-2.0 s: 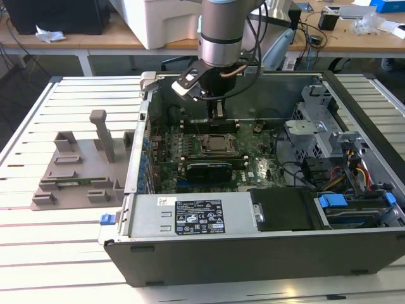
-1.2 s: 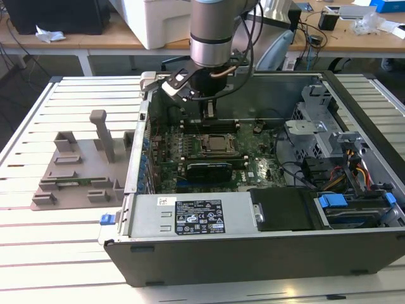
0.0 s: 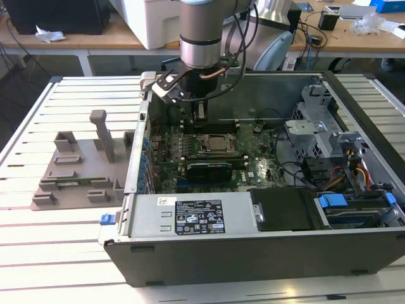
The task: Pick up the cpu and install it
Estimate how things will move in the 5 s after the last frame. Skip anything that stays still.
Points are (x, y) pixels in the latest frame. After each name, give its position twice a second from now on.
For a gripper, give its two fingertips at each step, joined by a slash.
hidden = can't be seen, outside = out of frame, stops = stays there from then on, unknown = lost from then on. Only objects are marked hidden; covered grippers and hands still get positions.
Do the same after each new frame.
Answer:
metal CPU socket load plate: (198, 139) (200, 139) (205, 139) (210, 141) (212, 141) (214, 142) stops
black robot gripper: (197, 130)/(197, 128) (200, 134)/(200, 132) (202, 137)/(202, 136) (204, 141)/(204, 139) (208, 141)/(208, 139) (212, 142)/(212, 140) (216, 143)/(216, 141) (221, 142)/(221, 140) (223, 134)/(223, 132) (224, 126)/(224, 124) (225, 118)/(225, 117)

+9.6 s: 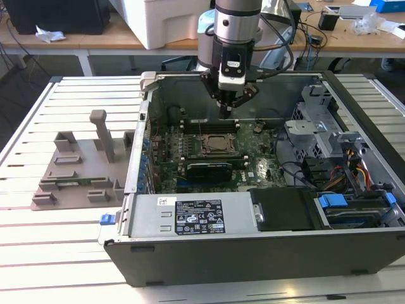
black robot gripper: (226, 118)/(223, 117) (226, 118)/(223, 117) (226, 118)/(223, 117) (226, 118)/(223, 118) (227, 118)/(223, 118) (227, 118)/(223, 118) (227, 118)/(223, 118) (227, 118)/(223, 118) (220, 118)/(217, 118) (215, 117)/(211, 117) (202, 116)/(199, 116)

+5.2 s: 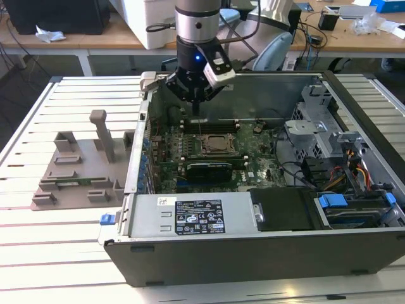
thin metal socket lever: (199, 127) (199, 127) (202, 128) (210, 128) (213, 129) stops
black robot gripper: (197, 115)/(194, 115) (196, 115)/(193, 115) (197, 115)/(194, 115) (202, 116)/(199, 116) (206, 116)/(203, 116) (209, 116)/(206, 116) (212, 117)/(208, 117) (212, 117)/(209, 117) (213, 118)/(209, 118) (213, 120)/(209, 120) (213, 122)/(209, 122)

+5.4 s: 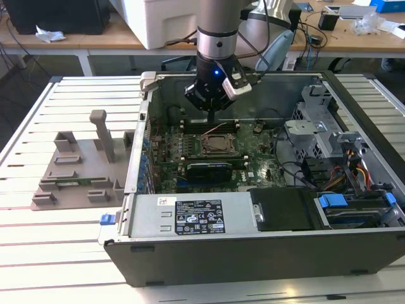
black robot gripper: (213, 124)/(209, 124) (212, 126)/(209, 126) (212, 127)/(209, 127) (211, 129)/(208, 129) (214, 130)/(211, 130) (217, 132)/(214, 132) (220, 134)/(216, 134) (221, 135)/(218, 135) (222, 136)/(219, 136) stops

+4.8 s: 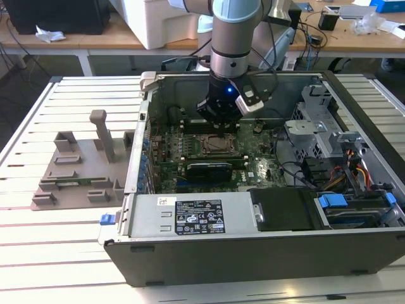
black robot gripper: (222, 137)/(219, 137) (223, 140)/(220, 140) (223, 140)/(220, 140) (223, 137)/(220, 137) (224, 134)/(221, 134) (224, 130)/(221, 130) (225, 126)/(221, 126) (225, 122)/(222, 122) (226, 119)/(222, 119) (226, 116)/(223, 116) (226, 114)/(223, 114)

